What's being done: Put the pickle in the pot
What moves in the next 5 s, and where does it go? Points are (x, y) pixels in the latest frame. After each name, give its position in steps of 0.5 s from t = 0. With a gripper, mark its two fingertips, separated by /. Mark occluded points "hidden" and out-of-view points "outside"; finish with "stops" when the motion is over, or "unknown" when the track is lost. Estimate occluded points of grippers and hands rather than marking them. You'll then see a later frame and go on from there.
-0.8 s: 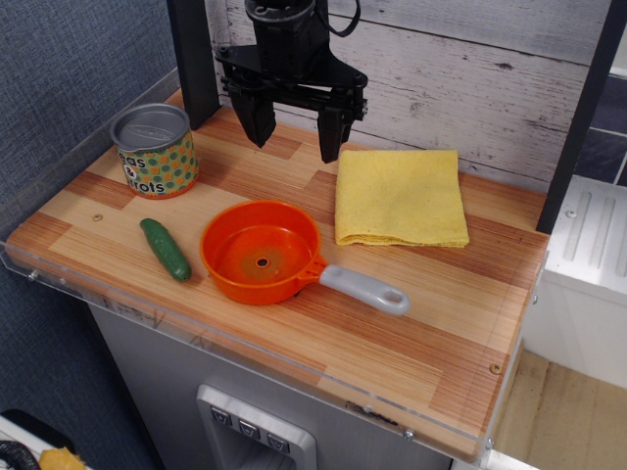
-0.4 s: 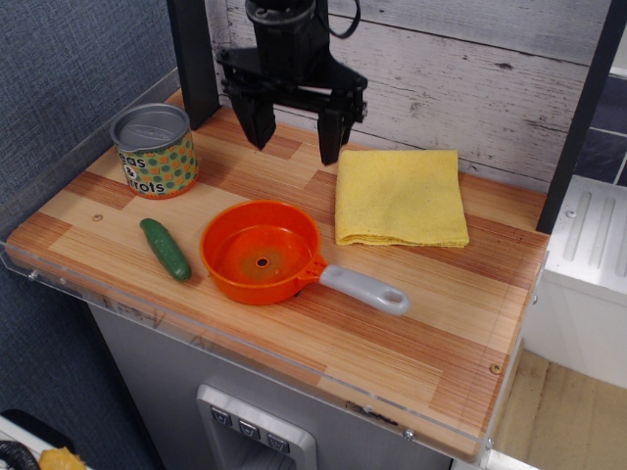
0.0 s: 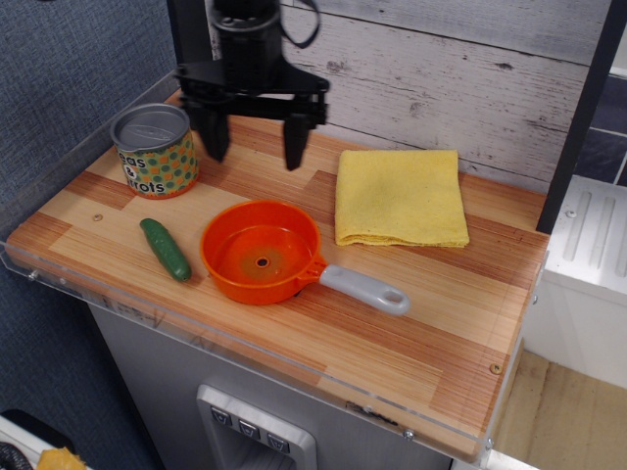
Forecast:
green pickle: (166, 249) (166, 249) (166, 249) (166, 249) (165, 249) (162, 251) (153, 257) (143, 240) (184, 210) (228, 214) (254, 234)
black gripper: (218, 162)/(292, 170) (171, 184)/(245, 185) (124, 206)/(199, 199) (107, 234)/(181, 221) (117, 257)/(182, 241) (136, 263)/(180, 251) (137, 264)/(169, 258) (128, 245)/(160, 239) (168, 215)/(202, 210) (212, 218)/(245, 213) (239, 235)/(271, 232)

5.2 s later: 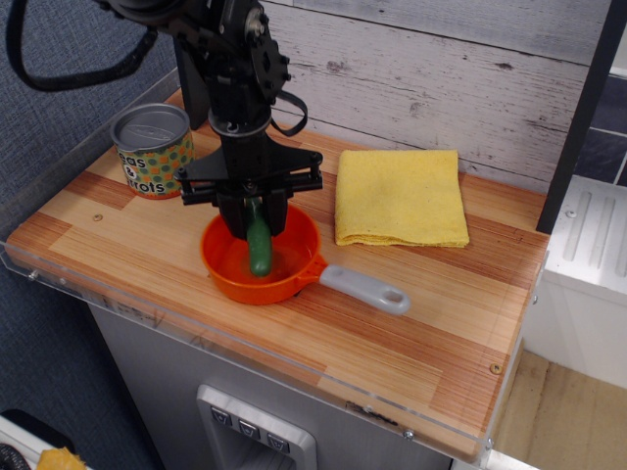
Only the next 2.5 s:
green pickle: (259, 238) (262, 245) (270, 248) (275, 246) stops
black gripper: (243, 239)/(275, 235) (243, 247)/(282, 242) (236, 251)/(292, 241) (245, 246)/(320, 241) (274, 240)/(356, 248) (303, 235)/(392, 255)

